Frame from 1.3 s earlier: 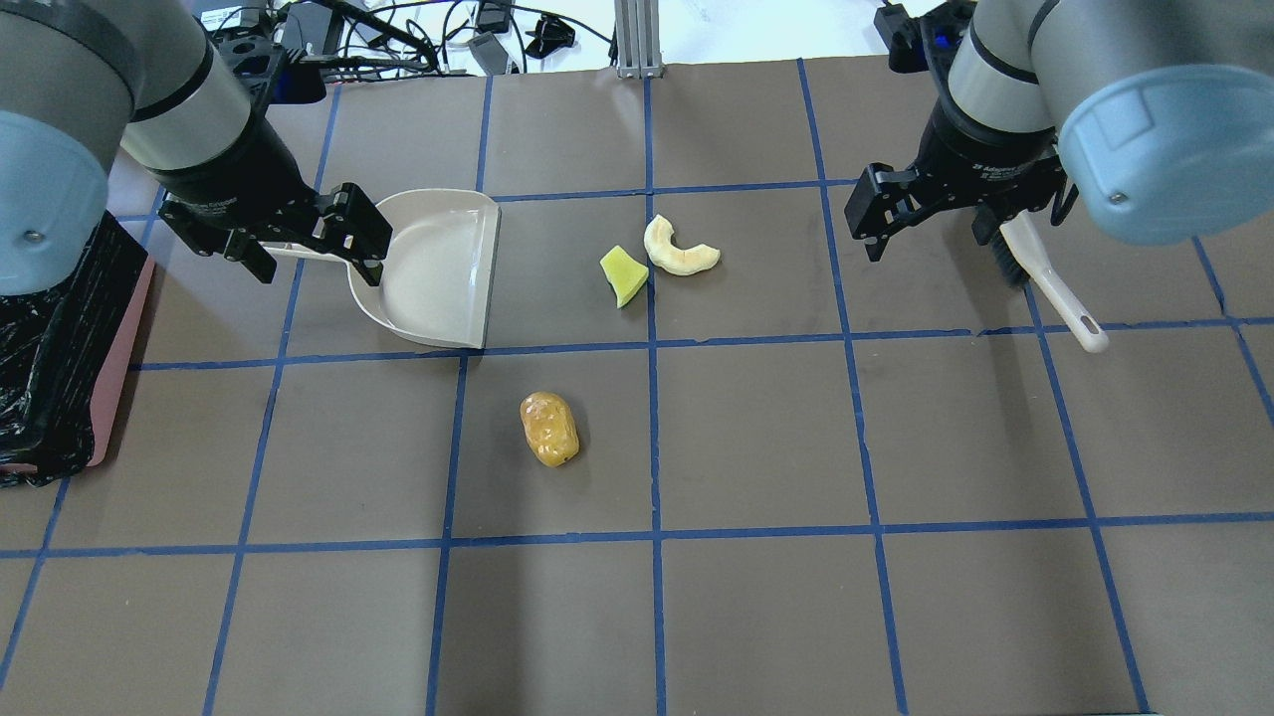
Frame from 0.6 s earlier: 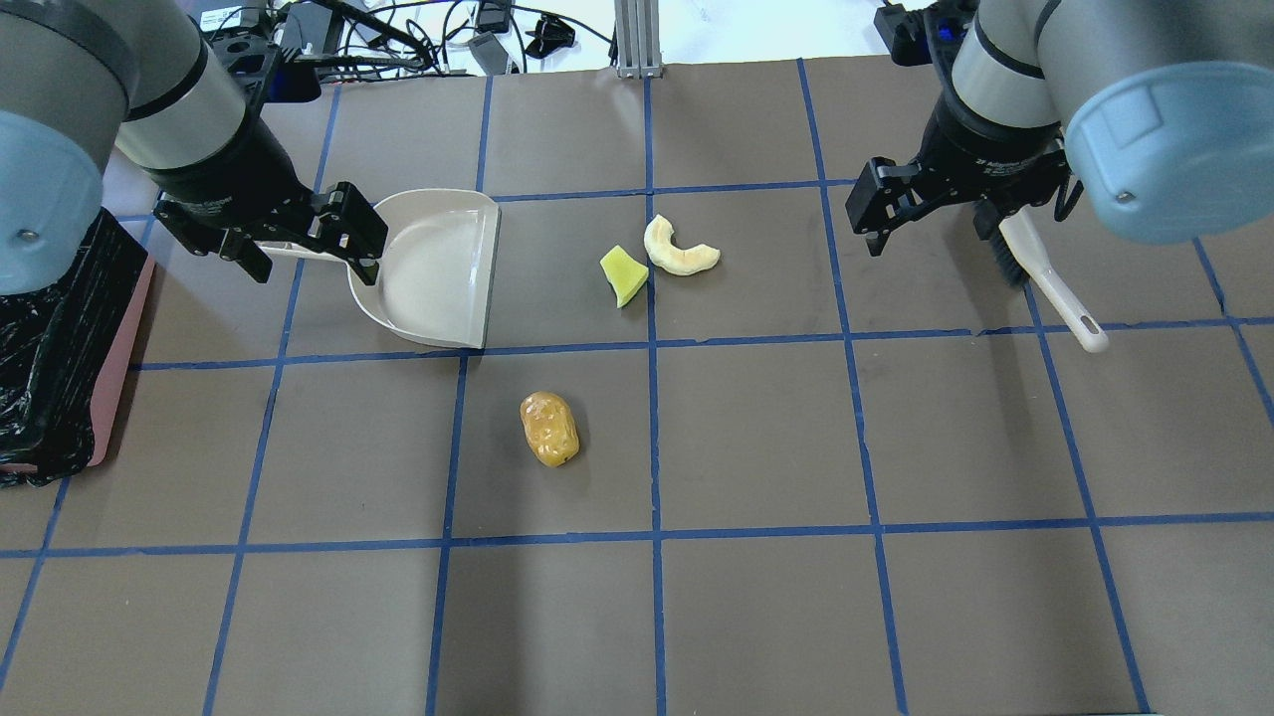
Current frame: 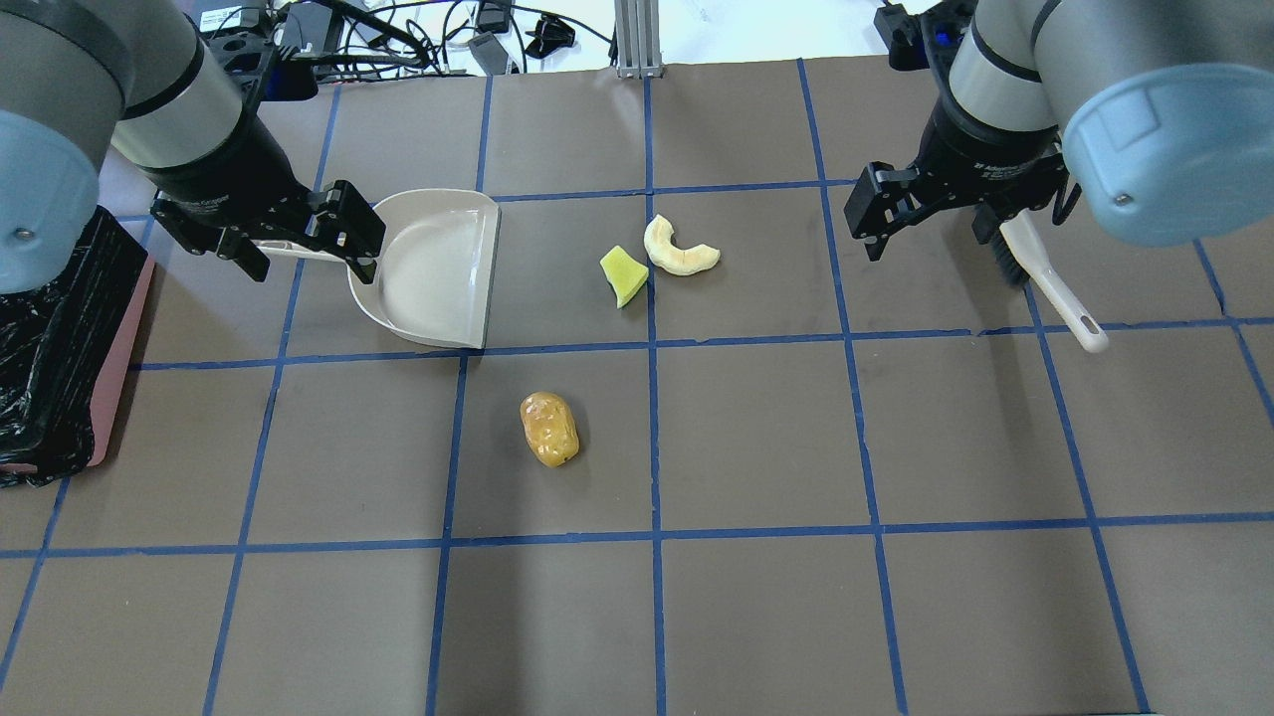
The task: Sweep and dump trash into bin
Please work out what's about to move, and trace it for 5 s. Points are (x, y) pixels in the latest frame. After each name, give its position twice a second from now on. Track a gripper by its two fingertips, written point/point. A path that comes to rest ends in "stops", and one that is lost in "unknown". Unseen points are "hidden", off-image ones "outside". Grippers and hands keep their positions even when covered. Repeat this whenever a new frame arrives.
robot's left gripper: (272, 276)/(370, 277) (271, 275)/(369, 276) (262, 275)/(360, 272) (213, 270)/(309, 244) (197, 260)/(273, 209) (228, 244)/(278, 185) (258, 244)/(281, 184) (262, 233)/(271, 177) (314, 242)/(322, 191) (324, 259)/(337, 216) (312, 264)/(328, 220)
robot's right gripper: (874, 252)/(973, 237) (874, 251)/(973, 237) (870, 249)/(969, 235) (879, 248)/(974, 230) (1003, 232)/(1087, 207) (1050, 236)/(1127, 211) (1056, 280)/(1130, 258) (1049, 310)/(1121, 288) (1039, 340)/(1110, 322) (1044, 330)/(1120, 317) (1043, 336)/(1108, 325)

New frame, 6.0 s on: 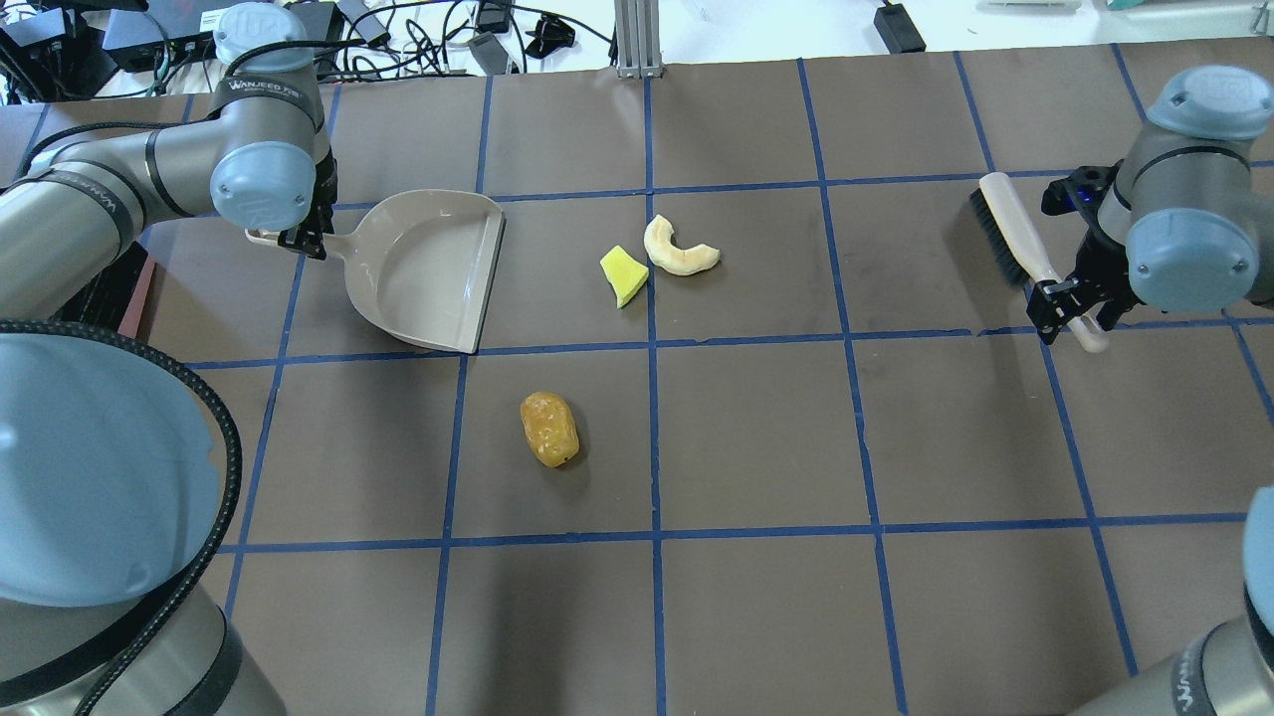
beige dustpan: (410, 266) (399, 247) (400, 219) (448, 215) (478, 225) (507, 236) (526, 237) (545, 237) (556, 241) (572, 245) (575, 241)
white hand brush with black bristles: (1031, 255) (1031, 255) (1029, 254) (1024, 249) (970, 235) (912, 219) (831, 252) (750, 286) (685, 289) (628, 294) (623, 301)
yellow sponge piece: (623, 274) (623, 274) (623, 274) (623, 274) (623, 274) (623, 274) (630, 274) (637, 274) (611, 274) (581, 273) (555, 265)
pale curved bread piece: (677, 251) (677, 251) (677, 251) (677, 251) (677, 251) (677, 251) (677, 251) (676, 251) (630, 242) (590, 236) (573, 229)
robot's left gripper: (317, 258)/(324, 239) (306, 241)/(312, 221) (304, 221)/(307, 201) (356, 216)/(358, 197) (402, 214)/(405, 196) (417, 224)/(421, 206) (437, 231)/(439, 212) (457, 237)/(458, 218) (475, 243)/(475, 224) (488, 252)/(488, 232) (496, 235)/(499, 216)
robot's right gripper: (1046, 338)/(1100, 326) (1049, 336)/(1097, 325) (1052, 331)/(1078, 325) (1053, 325)/(1074, 321) (1026, 305)/(1048, 301) (924, 296)/(945, 294) (828, 330)/(850, 328) (748, 366)/(769, 365) (686, 376)/(707, 377) (611, 370)/(632, 373) (598, 389)/(619, 392)

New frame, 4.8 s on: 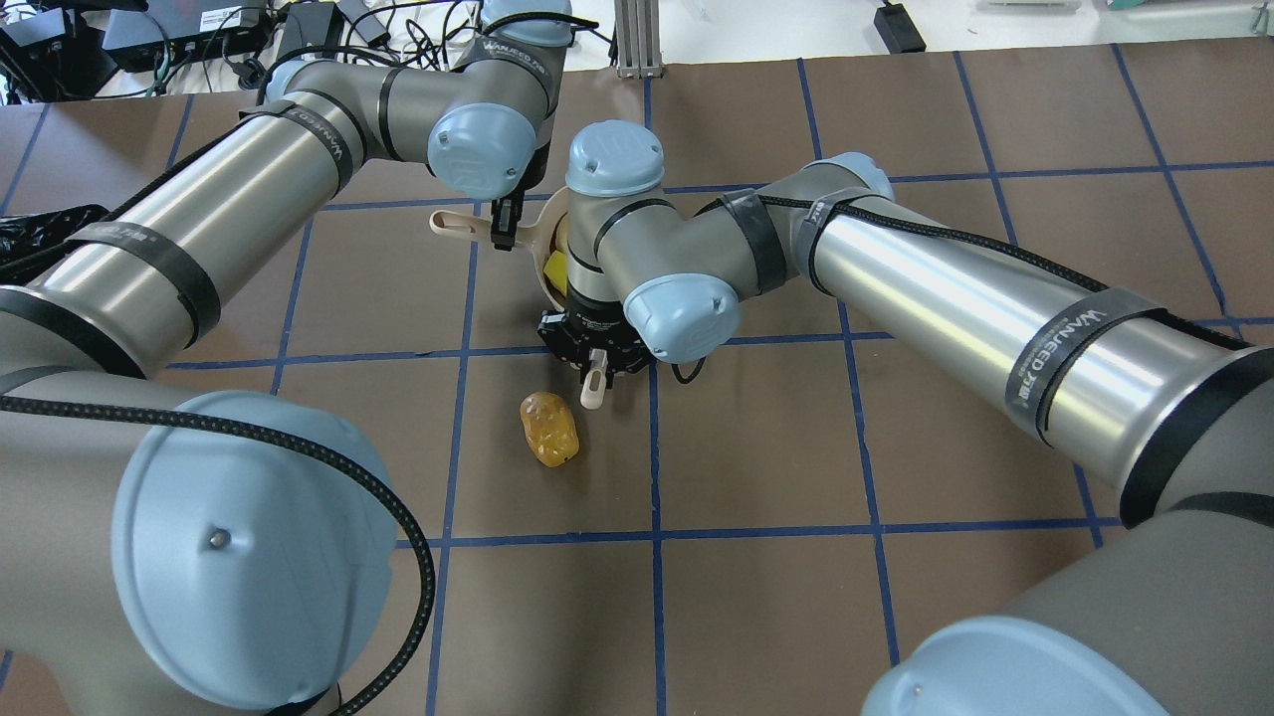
beige dustpan: (585, 247) (564, 234) (514, 217) (460, 200) (409, 261) (391, 359) (369, 399) (379, 398) (431, 400) (454, 402) (472, 399)
white hand brush with black bristles: (609, 300) (638, 302) (668, 332) (698, 365) (699, 435) (683, 478) (650, 493) (622, 509) (618, 523) (588, 510) (545, 481)
yellow sponge piece: (563, 271) (547, 260) (494, 247) (436, 234) (379, 288) (361, 383) (337, 426) (350, 428) (406, 429) (427, 429) (441, 423)
pale curved bread piece: (575, 235) (570, 224) (520, 208) (464, 192) (409, 246) (391, 339) (363, 382) (373, 382) (426, 384) hidden hidden
robot's left gripper: (500, 248)/(503, 229) (480, 228)/(484, 208) (446, 216)/(451, 196) (363, 199)/(369, 178) (294, 256)/(304, 235) (279, 350)/(289, 328) (253, 404)/(259, 380) (263, 406)/(265, 382) (324, 409)/(327, 385) (353, 409)/(357, 385) (370, 409)/(374, 385)
robot's right gripper: (589, 379)/(610, 383) (635, 395)/(658, 396) (702, 406)/(726, 404) (691, 452)/(717, 452) (690, 525)/(717, 527) (671, 560)/(697, 562) (639, 573)/(665, 577) (610, 585)/(634, 589) (605, 599)/(630, 604) (564, 605)/(588, 611) (500, 563)/(523, 570)

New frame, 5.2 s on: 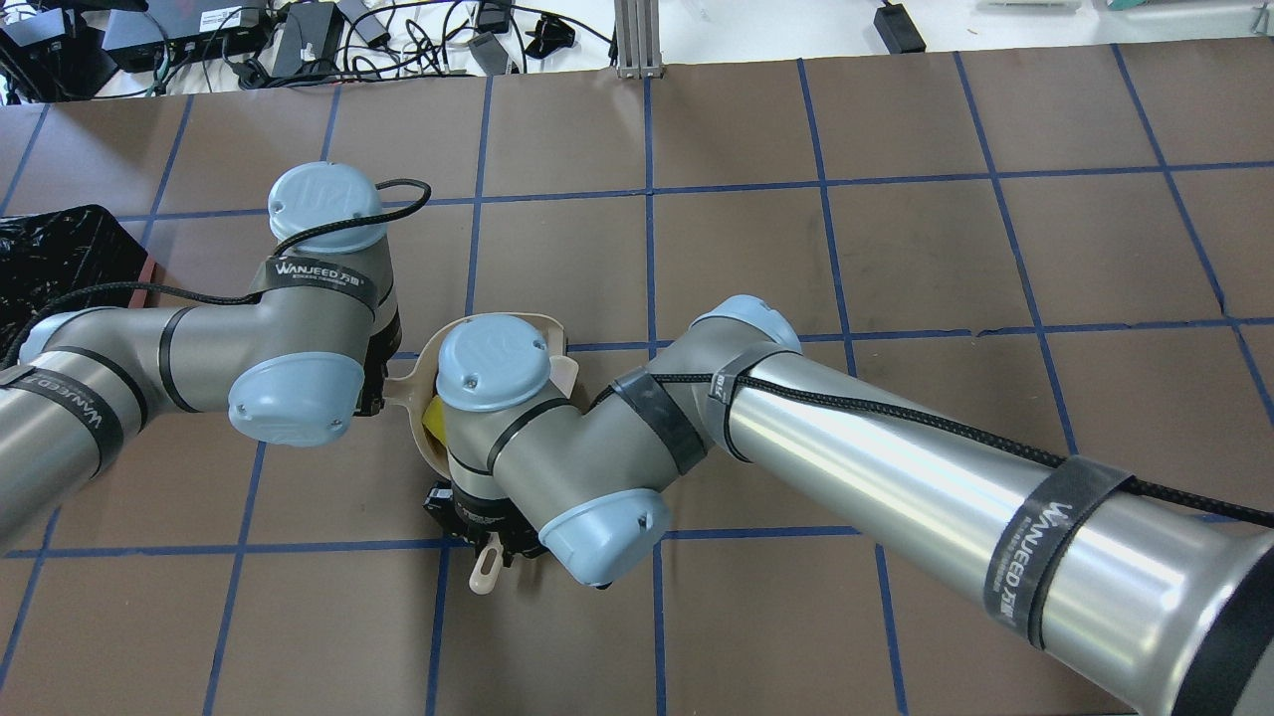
beige dustpan: (478, 398) (492, 392) (447, 353) (394, 309) (320, 276) (209, 261) (100, 241) (33, 252) (0, 278) hidden hidden
white hand brush with black bristles: (529, 471) (544, 478) (608, 437) (679, 389) (773, 330) (886, 262) (940, 229) (962, 223) (991, 226) (1012, 243) (1020, 250)
yellow sponge piece: (446, 422) hidden hidden hidden (285, 304) (175, 291) (63, 271) (2, 276) hidden hidden hidden
pale curved bread piece: hidden hidden hidden hidden (315, 243) (210, 225) (102, 205) (40, 209) hidden hidden hidden
orange-brown potato-like lump: hidden hidden hidden hidden (347, 273) (237, 257) (126, 237) (62, 241) hidden hidden hidden
robot's left gripper: (375, 406)/(379, 382) (389, 394)/(395, 370) (373, 374)/(381, 350) (299, 313)/(307, 289) (208, 272)/(218, 248) (88, 259)/(101, 235) outside outside outside outside outside
robot's right gripper: (486, 553)/(509, 560) (505, 565)/(528, 571) (541, 574)/(567, 578) (620, 506)/(645, 507) (766, 414)/(791, 411) (910, 345)/(935, 342) (955, 320)/(979, 317) (983, 299)/(1007, 297) (1005, 309)/(1028, 307) (1027, 321)/(1050, 320) (1037, 326)/(1060, 325)

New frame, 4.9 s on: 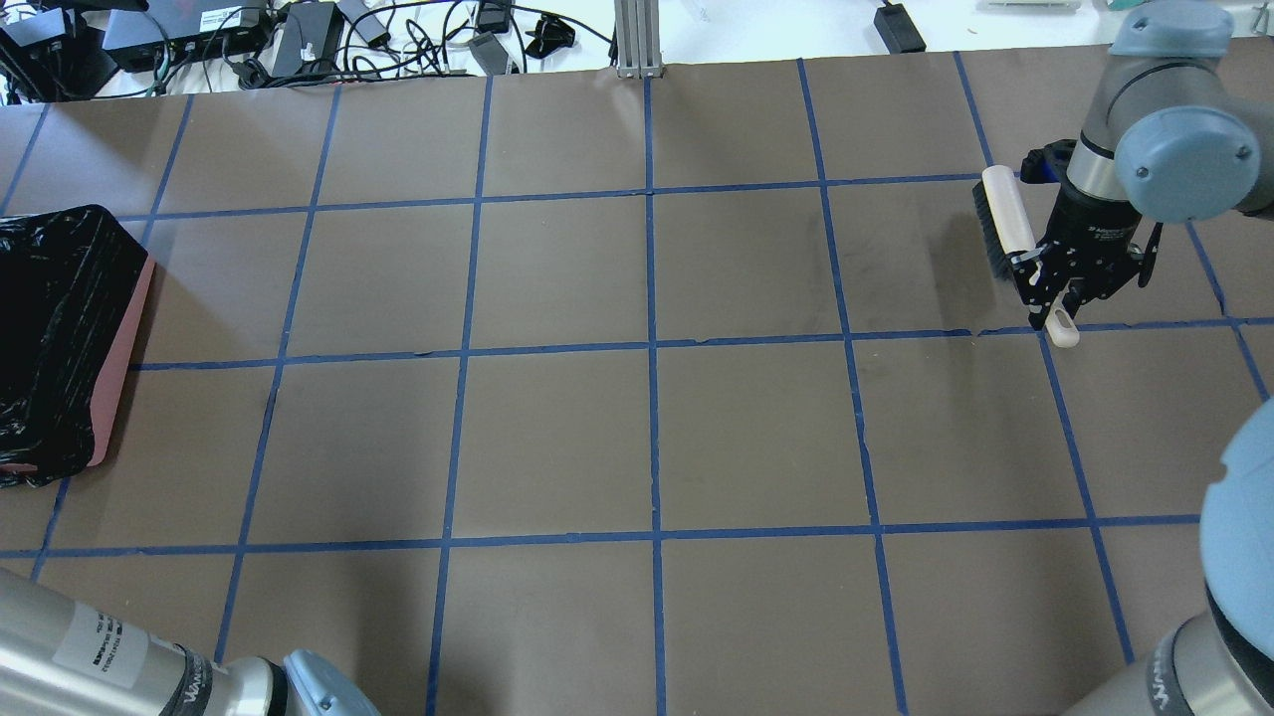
robot's right gripper: (1036, 326)/(1059, 324) (1032, 333)/(1055, 332) (1029, 340)/(1051, 339) (1031, 337)/(1054, 336) (1036, 338)/(1059, 336) (1029, 337)/(1060, 335) (1012, 333)/(1082, 328) (1009, 330)/(1087, 325) (1021, 304)/(1102, 297) (1015, 259)/(1103, 250) (994, 259)/(1086, 254)

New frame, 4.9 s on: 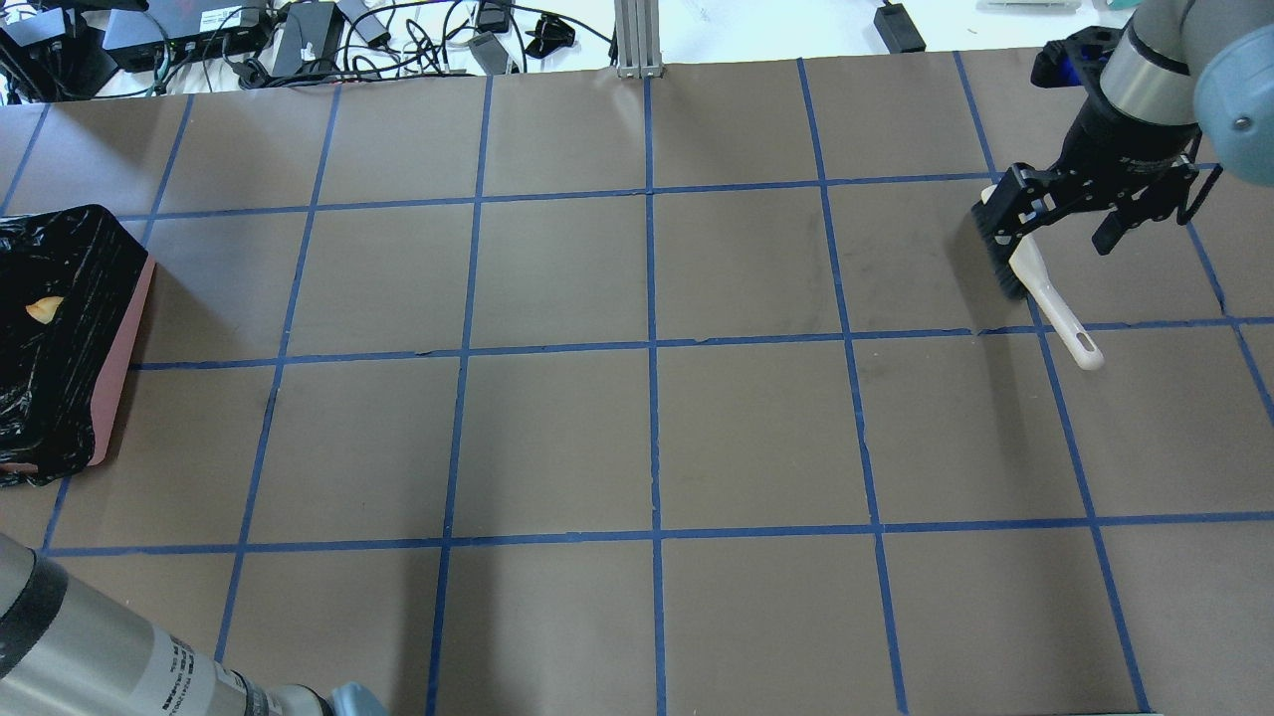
beige dustpan: hidden hidden hidden hidden hidden hidden hidden (0, 135) (105, 148) (246, 165) (317, 171)
robot's left gripper: outside outside outside outside outside outside outside outside outside (136, 120)/(151, 100) (228, 163)/(235, 142)
robot's right gripper: (1001, 257)/(1093, 250) (985, 256)/(1081, 254) (937, 255)/(1040, 252) (899, 274)/(1005, 268) (886, 274)/(992, 268) (885, 271)/(991, 265) (884, 264)/(990, 258) (882, 258)/(988, 251) (881, 260)/(986, 254) (881, 251)/(987, 246) (880, 247)/(985, 241)

